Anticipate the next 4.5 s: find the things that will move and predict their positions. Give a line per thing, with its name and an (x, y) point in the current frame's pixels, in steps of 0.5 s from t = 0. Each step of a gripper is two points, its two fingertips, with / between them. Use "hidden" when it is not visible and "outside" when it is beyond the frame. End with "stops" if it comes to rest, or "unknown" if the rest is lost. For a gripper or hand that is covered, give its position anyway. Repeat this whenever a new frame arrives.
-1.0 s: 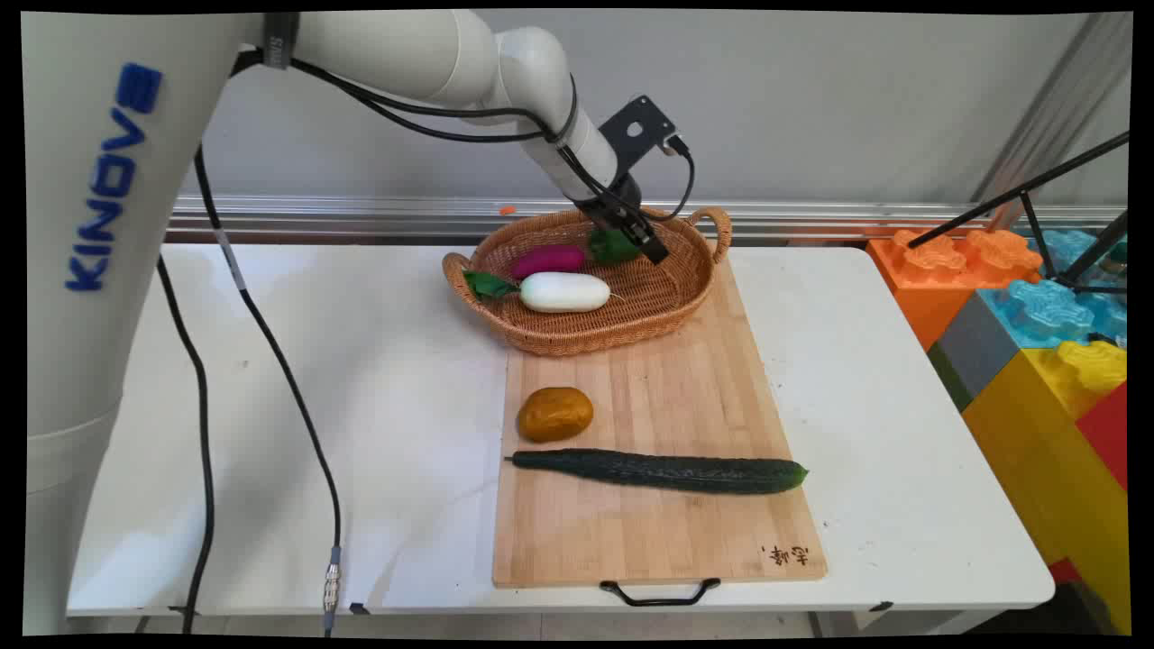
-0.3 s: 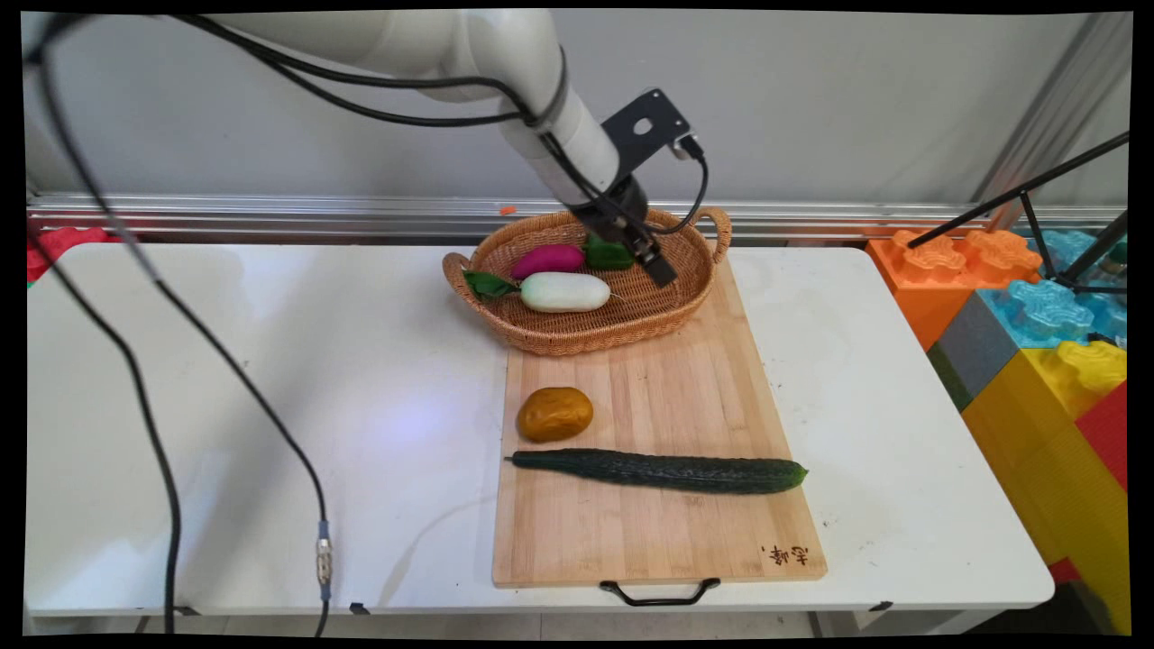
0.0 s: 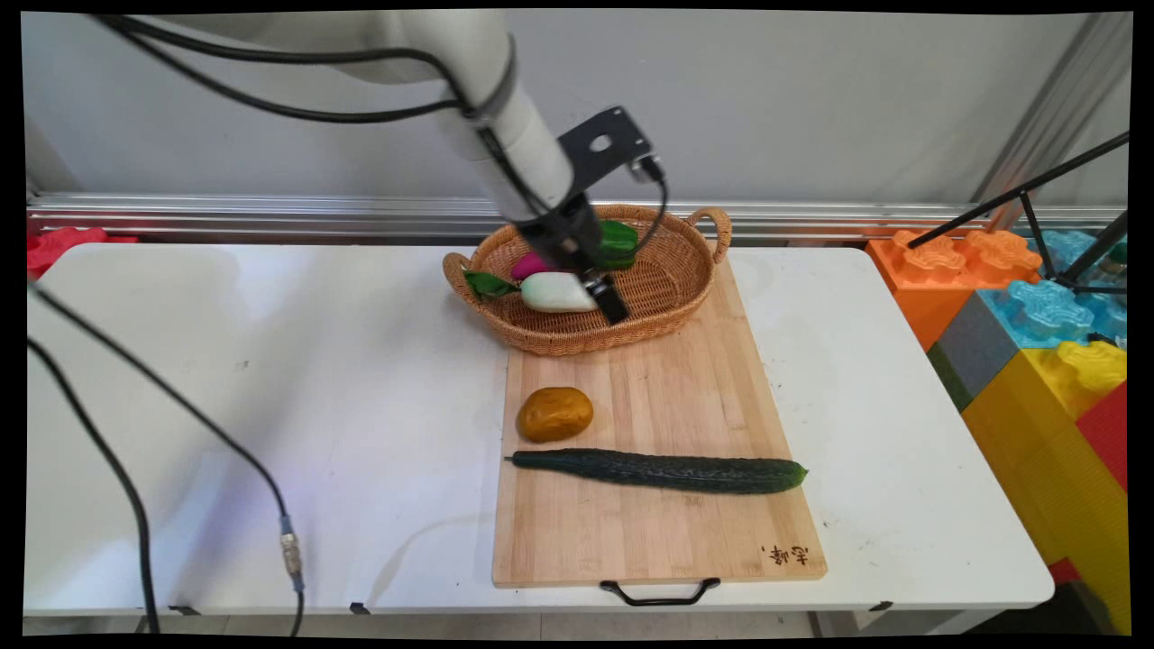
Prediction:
yellow-brown potato: (555, 413) (555, 413) (555, 413) (556, 412) (558, 411) (583, 408) (645, 353) (664, 275) (650, 248) (644, 252)
black robot gripper: (618, 319)/(608, 276) (551, 369)/(545, 322) (534, 415)/(532, 364) (541, 426)/(541, 380) (550, 430)/(548, 392) (576, 428)/(573, 391) (643, 372)/(636, 337) (666, 288)/(657, 259) (653, 263)/(644, 233) (646, 270)/(637, 236)

